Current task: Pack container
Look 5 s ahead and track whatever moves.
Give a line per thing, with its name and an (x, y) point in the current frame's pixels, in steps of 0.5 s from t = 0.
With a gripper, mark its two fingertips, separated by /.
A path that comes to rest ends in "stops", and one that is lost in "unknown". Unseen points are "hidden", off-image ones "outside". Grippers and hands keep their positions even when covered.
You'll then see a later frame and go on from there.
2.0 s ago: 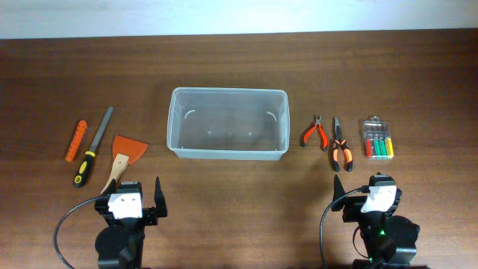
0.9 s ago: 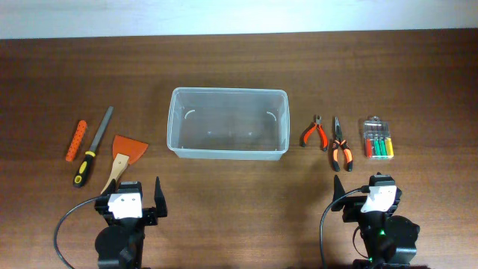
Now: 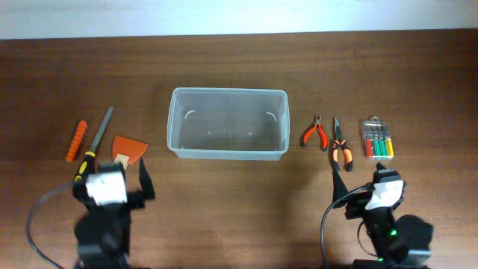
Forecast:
orange scraper with wooden handle: (123, 164) (123, 164) (123, 164) (123, 164) (123, 164) (123, 164) (121, 159) (130, 123) (189, 84) (222, 116) (214, 123)
robot's left gripper: (91, 161)/(137, 154) (69, 101)/(112, 94) (78, 138)/(119, 133) (99, 163)/(125, 165) (105, 166)/(128, 169) (109, 163)/(129, 167) (115, 162)/(124, 164) (114, 112)/(125, 115) (214, 69)/(219, 80) (217, 112)/(219, 121) (201, 90)/(217, 119)
robot's right gripper: (336, 170)/(376, 163) (341, 127)/(381, 123) (330, 115)/(364, 117) (346, 114)/(379, 125) (368, 114)/(400, 130) (367, 119)/(398, 136) (366, 121)/(398, 137) (366, 123)/(397, 139) stops

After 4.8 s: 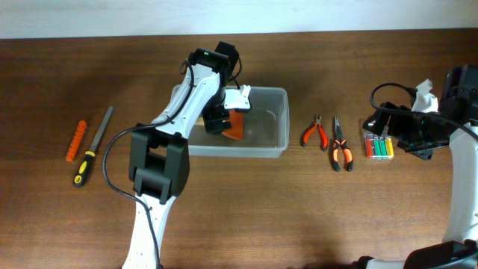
file with black and yellow handle: (93, 147) hidden (93, 147) (93, 147) (93, 147) (93, 147) (93, 147) (93, 146) (94, 77) (190, 98) (228, 108)
robot's left gripper: (212, 101)/(221, 129) (139, 76)/(173, 100) (69, 140)/(105, 141) (72, 152)/(100, 154) (73, 158)/(101, 160) (76, 158)/(102, 160) (85, 158)/(100, 159) (89, 159)/(92, 160) (94, 79)/(98, 81) (216, 88)/(217, 92) (215, 99)/(215, 103)

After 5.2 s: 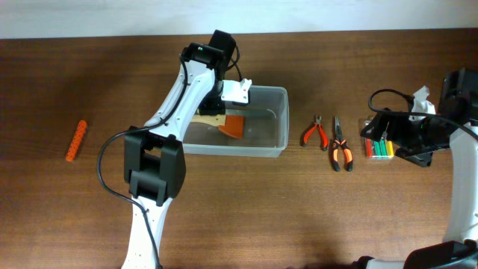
orange socket holder strip: (76, 140) (76, 140) (76, 140) (76, 140) (76, 140) (77, 140) (113, 110) (207, 70) (237, 109) (246, 112) (249, 113)
robot's left gripper: (214, 90)/(216, 114) (138, 65)/(170, 92) (47, 131)/(81, 130) (61, 126)/(89, 129) (71, 134)/(93, 136) (80, 137)/(83, 138) (103, 94)/(106, 95) (223, 74)/(224, 77) (240, 101)/(241, 104) (257, 92)/(260, 122) (193, 23)/(224, 50)
robot's right gripper: (363, 133)/(394, 152) (363, 133)/(394, 152) (363, 133)/(394, 151) (363, 133)/(394, 152) (363, 133)/(394, 152) (363, 133)/(394, 152) (363, 134)/(394, 152) (363, 134)/(394, 152) (363, 134)/(394, 152) (363, 134)/(394, 152) (350, 124)/(384, 137)

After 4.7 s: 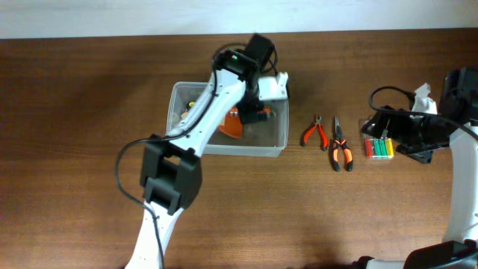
orange scraper with wooden handle: (214, 122) (214, 122) (214, 122) (214, 122) (214, 122) (214, 122) (214, 122) (214, 122) (214, 122) (214, 126) (213, 132)
small red cutting pliers: (315, 133) (315, 133) (315, 133) (315, 133) (315, 133) (316, 133) (317, 134) (304, 102) (264, 87) (217, 126) (209, 144)
robot's left gripper: (251, 79)/(259, 111) (105, 26)/(150, 33) outside/(42, 70) outside/(25, 76) stops
robot's right gripper: (364, 129)/(395, 146) (333, 122)/(368, 128) (323, 131)/(348, 134) (319, 135)/(338, 135) (316, 130)/(333, 130) (316, 139)/(328, 140) (322, 138)/(322, 138) (338, 108)/(339, 108) (251, 92)/(251, 92) (227, 125)/(227, 124) (213, 136)/(213, 131)

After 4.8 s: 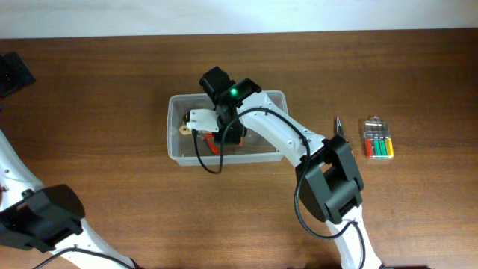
robot's right gripper: (219, 136)/(219, 136) (221, 126)/(223, 107) (327, 69)/(359, 59) (343, 127)/(366, 130) (319, 143)/(340, 142) (331, 125)/(363, 123) (332, 145)/(360, 149) (327, 155)/(347, 158) (325, 154)/(342, 157) (327, 154)/(341, 156) (337, 149)/(338, 149)

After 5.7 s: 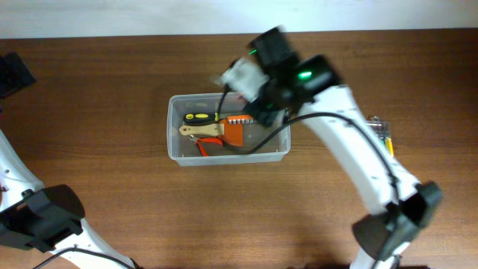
clear case of colourful screwdrivers: (378, 139) (378, 139) (378, 139) (378, 139) (378, 139) (378, 139) (377, 139) (374, 139) (375, 137) (374, 127) (364, 97)
robot's right gripper: (250, 107)/(251, 107) (239, 154)/(239, 152) (246, 130)/(255, 103) (377, 86)/(413, 85) (372, 127)/(402, 134) (364, 136)/(397, 136) (362, 139)/(394, 139) (361, 141)/(383, 142) (362, 140)/(382, 141) (365, 129)/(384, 131) (337, 85)/(357, 83)

